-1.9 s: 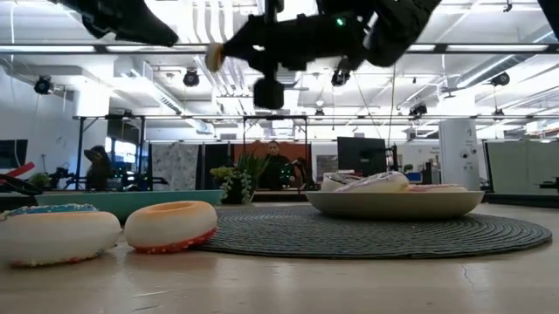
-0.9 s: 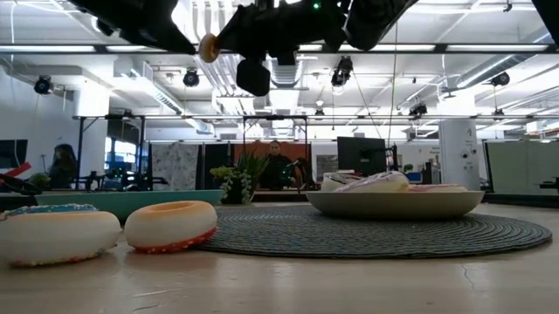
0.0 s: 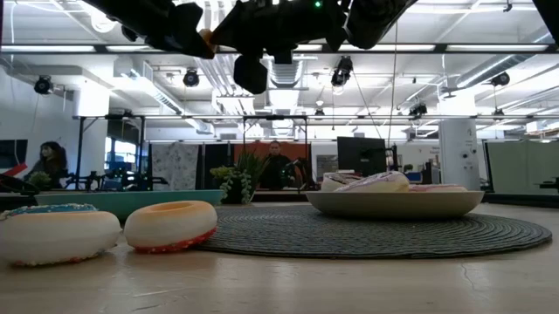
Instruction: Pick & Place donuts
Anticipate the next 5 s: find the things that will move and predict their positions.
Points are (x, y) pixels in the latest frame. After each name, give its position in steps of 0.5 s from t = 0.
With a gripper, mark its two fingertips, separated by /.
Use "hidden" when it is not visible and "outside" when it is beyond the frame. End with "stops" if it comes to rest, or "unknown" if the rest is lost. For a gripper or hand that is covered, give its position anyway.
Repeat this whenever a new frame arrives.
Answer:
pale yellow donut: (206, 43) (197, 53) (168, 104) (144, 164) (147, 186) hidden hidden hidden hidden hidden hidden
robot's left gripper: (203, 53)/(211, 54) (202, 56)/(202, 57) (168, 106)/(168, 106) (125, 188)/(125, 188) (137, 198)/(137, 201) (136, 176)/(135, 179) (118, 130)/(118, 124) (102, 122)/(106, 110) stops
robot's right gripper: (210, 41)/(210, 41) (203, 41)/(203, 55) (254, 48)/(267, 68) (282, 39)/(295, 57) (278, 42)/(291, 60) (277, 41)/(290, 60) (290, 33)/(296, 57) (288, 65)/(284, 100) (224, 109)/(202, 128) (192, 166)/(168, 167) (208, 225)/(184, 213)

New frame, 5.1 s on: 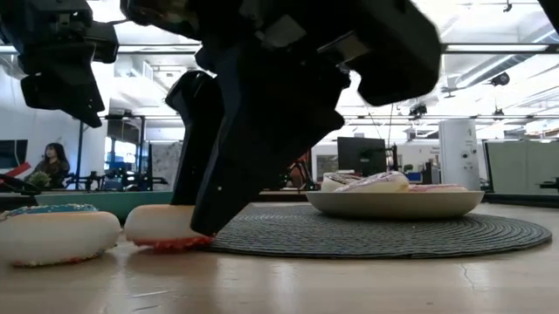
red frosted donut: (170, 227) (170, 229) (189, 117) (190, 59) (215, 55) (207, 51) (202, 49) (201, 50) (194, 62) (168, 115) (150, 175)
robot's left gripper: (99, 120)/(103, 109) (100, 120)/(105, 109) (111, 110)/(115, 97) (151, 71)/(154, 60) (170, 52)/(178, 51) (185, 45)/(196, 46) (193, 42)/(203, 45) (195, 43)/(197, 44) (191, 55)/(191, 55) (157, 112)/(157, 112) (144, 168)/(144, 169)
robot's right gripper: (208, 230)/(185, 218) (186, 242)/(179, 234) (190, 113)/(190, 114) (187, 51)/(187, 51) (216, 51)/(215, 52) (206, 41)/(205, 42) (203, 47)/(203, 47) (202, 46)/(202, 47) (198, 47)/(197, 68) (230, 67)/(242, 90) (273, 45)/(285, 64)

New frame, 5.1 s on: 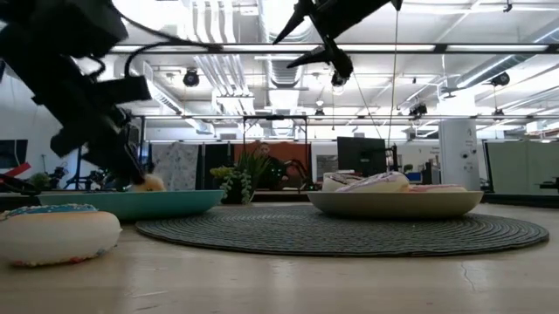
white sprinkled donut: (57, 238) (57, 238) (57, 238) (57, 238) (57, 238) (57, 238) (57, 238) (57, 239) (60, 232) (107, 170) (165, 94)
blue sprinkled donut: (52, 221) (52, 221) (52, 221) (52, 221) (52, 221) (52, 221) (52, 221) (50, 222) (41, 222) stops
robot's left gripper: (142, 177)/(142, 179) (147, 151)/(146, 151) (85, 117)/(78, 108) (75, 124)/(69, 115) (78, 114)/(73, 103) (86, 114)/(81, 105) (88, 114)/(84, 104) (88, 115)/(84, 106) (91, 114)/(88, 105) (91, 114)/(88, 105) (100, 109)/(99, 99)
robot's right gripper: (273, 48)/(286, 67) (272, 52)/(285, 72) (256, 80)/(264, 108) (177, 122)/(174, 148) (175, 130)/(169, 150) (102, 113)/(82, 121) (73, 202)/(61, 191) (95, 241)/(82, 224) (80, 244)/(77, 230) (96, 238)/(96, 232) (147, 121)/(147, 121)

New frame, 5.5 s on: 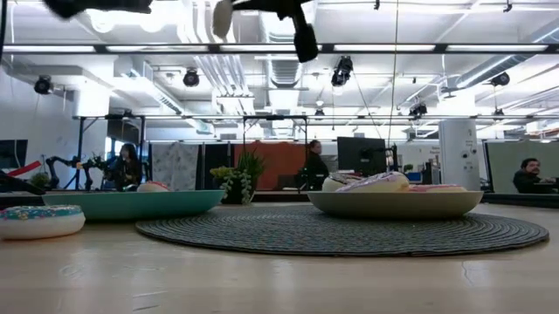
white sprinkled donut: (223, 18) (233, 1) (226, 0) (225, 0) (225, 0) (223, 3) (199, 50) (143, 119) (115, 174) (115, 188) (116, 195)
robot's left gripper: (151, 9)/(153, 0) (180, 13)/(188, 11) (194, 0)/(204, 5) outside outside outside (199, 39)/(199, 39) (134, 121)/(134, 121) (97, 184)/(97, 184) (107, 184)/(109, 186) (105, 180)/(105, 181)
robot's right gripper: (223, 12)/(223, 12) outside outside outside outside outside outside/(247, 19) outside/(296, 17) (284, 1)/(295, 25) (283, 7)/(294, 30) (283, 7)/(294, 30)

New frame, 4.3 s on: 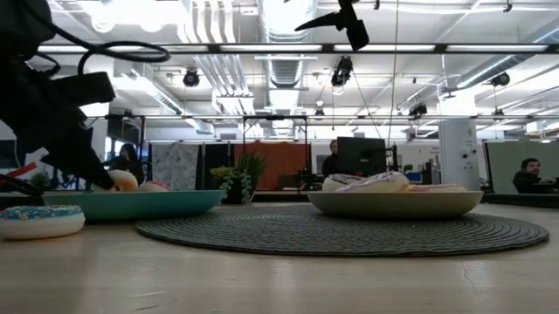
white sprinkled donut: (114, 185) (116, 192) (116, 196) hidden hidden hidden (132, 196) (131, 196) (129, 194) (126, 188) (125, 175)
robot's left gripper: (108, 183)/(110, 184) (115, 167)/(116, 169) (109, 182)/(109, 182) (113, 178)/(110, 184) (112, 188)/(109, 195) (115, 201)/(113, 207) (120, 189)/(119, 193) (116, 194)/(115, 198) (115, 195)/(113, 203) (118, 198)/(118, 198) (117, 155)/(117, 155)
robot's right gripper: (283, 7)/(294, 30) (283, 7)/(294, 30) (283, 7)/(294, 30) (284, 10)/(295, 33) (285, 14)/(297, 37) (285, 15)/(297, 38) (285, 15)/(297, 38) (286, 17)/(297, 39) (286, 19)/(298, 40) (287, 23)/(299, 45) (287, 25)/(299, 46)

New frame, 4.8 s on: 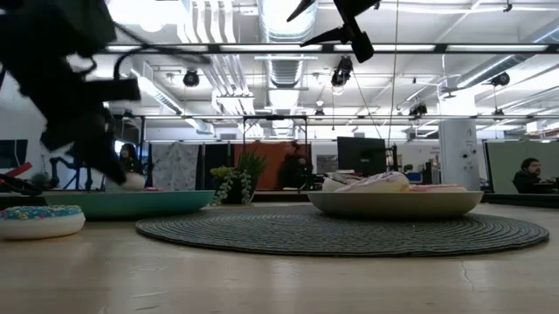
white sprinkled donut: (125, 185) (126, 160) (128, 135) hidden hidden hidden (120, 3) (126, 9) (126, 8) (140, 23) (187, 100)
robot's left gripper: (123, 181)/(123, 181) (105, 146)/(105, 146) (109, 148)/(109, 148) (128, 19)/(128, 19) outside outside outside outside outside (133, 4)/outside (130, 96)/(129, 76)
robot's right gripper: (287, 25)/(299, 46) (282, 23)/(294, 45) (278, 19)/(288, 46) outside/(225, 25) outside outside/(151, 5) outside outside/(136, 0) outside/(136, 6) outside/(138, 6) (186, 80)/(187, 82)

